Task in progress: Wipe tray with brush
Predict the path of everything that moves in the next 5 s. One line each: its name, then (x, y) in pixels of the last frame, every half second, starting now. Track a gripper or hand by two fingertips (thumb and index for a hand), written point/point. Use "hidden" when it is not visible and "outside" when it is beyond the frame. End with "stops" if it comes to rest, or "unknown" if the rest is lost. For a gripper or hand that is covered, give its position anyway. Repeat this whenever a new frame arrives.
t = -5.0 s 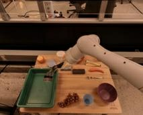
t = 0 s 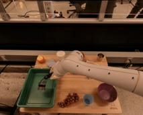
black-handled paintbrush: (45, 81) (45, 82) (45, 82) (45, 81) (45, 82) (45, 82) (46, 81) (50, 77) (51, 74) (48, 73) (43, 72)
human hand: outside outside outside (136, 6)/(134, 8) (136, 11)/(133, 13) (133, 14)/(130, 16) (130, 16)/(128, 18) (131, 16)/(128, 18) (130, 16)/(127, 18) stops
robot's right gripper: (51, 74)/(51, 73) (51, 74)/(51, 73) (50, 75)/(50, 73) (50, 74)/(50, 73) (49, 75)/(49, 74) (48, 75)/(48, 74) (50, 74)/(50, 73) (54, 70)/(54, 69) (54, 66)/(54, 65) (51, 65)/(51, 64) (46, 65)/(46, 64)

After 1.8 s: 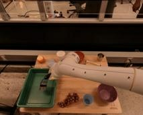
black-handled paintbrush: (45, 81) (45, 82) (45, 82) (49, 78) (51, 75) (49, 73) (45, 72) (42, 73) (40, 75) (38, 77) (36, 82)
human hand: (137, 10)/(135, 12) (134, 13)/(131, 15) (131, 15)/(128, 17) (131, 16)/(128, 18) (130, 16)/(128, 18) (130, 16)/(127, 18) stops
robot's right gripper: (49, 74)/(49, 73) (48, 75)/(48, 74) (49, 75)/(48, 74) (53, 71)/(53, 70) (55, 67)/(55, 66) (53, 65)/(53, 64) (48, 65)/(48, 64) (44, 66)/(44, 65) (42, 67)/(42, 66) (42, 70)/(41, 69) (39, 74)/(39, 73)

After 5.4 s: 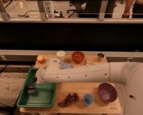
black-handled paintbrush: (33, 86) (34, 89) (35, 93) (37, 96) (42, 96) (45, 93) (49, 88) (52, 82) (51, 77) (49, 75) (45, 74)
human hand: (129, 16)/(126, 18) (130, 16)/(127, 18) (130, 16)/(127, 18) (130, 16)/(127, 18) (130, 16)/(127, 18) (131, 16)/(127, 18) (131, 17)/(123, 18) (131, 18)/(123, 19) stops
robot's right gripper: (36, 78)/(36, 77) (35, 83)/(35, 82) (37, 86)/(37, 85) (41, 89)/(41, 88) (46, 90)/(46, 88) (50, 87)/(50, 85) (54, 81)/(54, 80) (57, 75)/(57, 74) (56, 70)/(55, 69) (53, 68)/(53, 67) (48, 67)/(48, 66)

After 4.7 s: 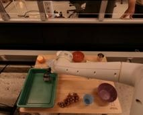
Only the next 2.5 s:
black-handled paintbrush: (48, 75) (44, 73) (40, 72) (37, 76) (35, 83) (34, 89)
robot's right gripper: (51, 68)/(51, 67) (47, 66)/(47, 65) (42, 65)/(42, 64) (39, 68)/(39, 67) (37, 76)/(37, 75) (37, 82)/(37, 81)

